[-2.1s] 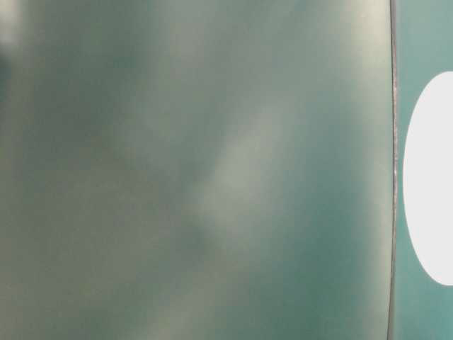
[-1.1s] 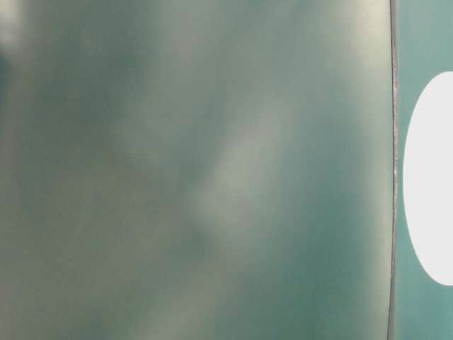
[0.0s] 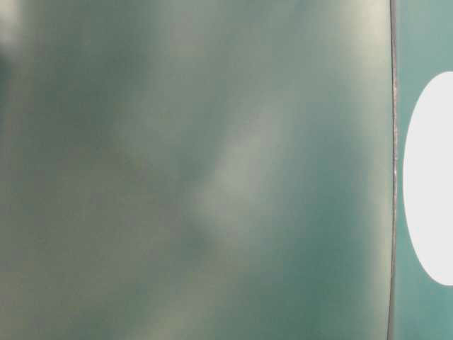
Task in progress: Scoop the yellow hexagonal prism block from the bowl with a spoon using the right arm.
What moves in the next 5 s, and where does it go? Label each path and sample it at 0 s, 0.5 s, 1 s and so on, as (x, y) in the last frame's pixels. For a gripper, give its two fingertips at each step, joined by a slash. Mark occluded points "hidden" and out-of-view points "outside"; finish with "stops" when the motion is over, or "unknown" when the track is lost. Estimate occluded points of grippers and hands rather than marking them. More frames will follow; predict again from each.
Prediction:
robot's right gripper: outside outside outside/(211, 2) outside outside outside outside outside outside outside outside

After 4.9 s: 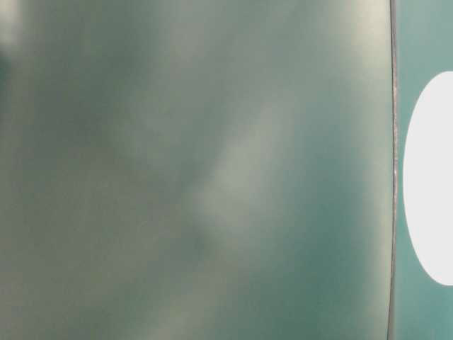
red plastic spoon: hidden hidden hidden hidden hidden hidden (413, 27) (325, 60) (303, 85) (309, 93) (334, 93)
robot's right gripper: outside outside outside outside outside outside outside outside (272, 39)/(282, 47) (278, 53)/(287, 59) (331, 76)/(343, 80)

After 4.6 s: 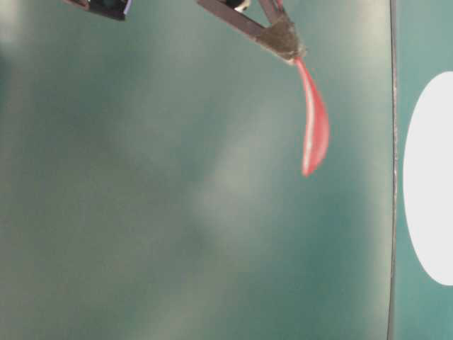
red plastic spoon: (311, 94) (341, 92) (372, 90) (385, 95) (404, 97) (413, 101) (421, 108) (427, 119) (428, 138) (426, 152) (423, 163)
robot's right gripper: (283, 52)/(293, 58) (337, 86)/(351, 91) (344, 77)/(346, 72) (343, 87)/(343, 83) (382, 94)/(377, 90) (391, 98)/(384, 95) (410, 102)/(400, 98) (418, 120)/(407, 114) (415, 148)/(405, 139) (413, 171)/(404, 160) (410, 179)/(401, 167)

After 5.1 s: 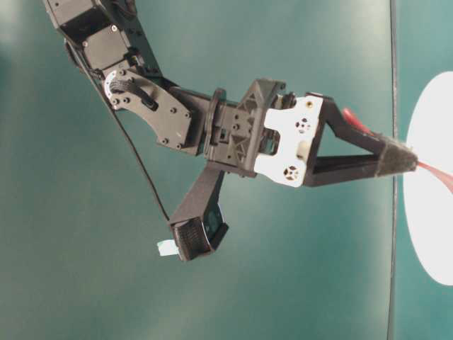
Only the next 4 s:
red plastic spoon: (423, 166) (392, 172) (362, 178) (332, 183) (292, 167) (252, 151) (219, 137) stops
yellow hexagonal prism block: hidden hidden hidden (360, 251) (312, 226) (262, 201) (222, 180) stops
robot's right gripper: (408, 181)/(400, 169) (404, 184)/(396, 172) (380, 182)/(375, 171) (296, 182)/(301, 171) (243, 181)/(253, 171) (193, 131)/(208, 127) (188, 109)/(204, 108) stops

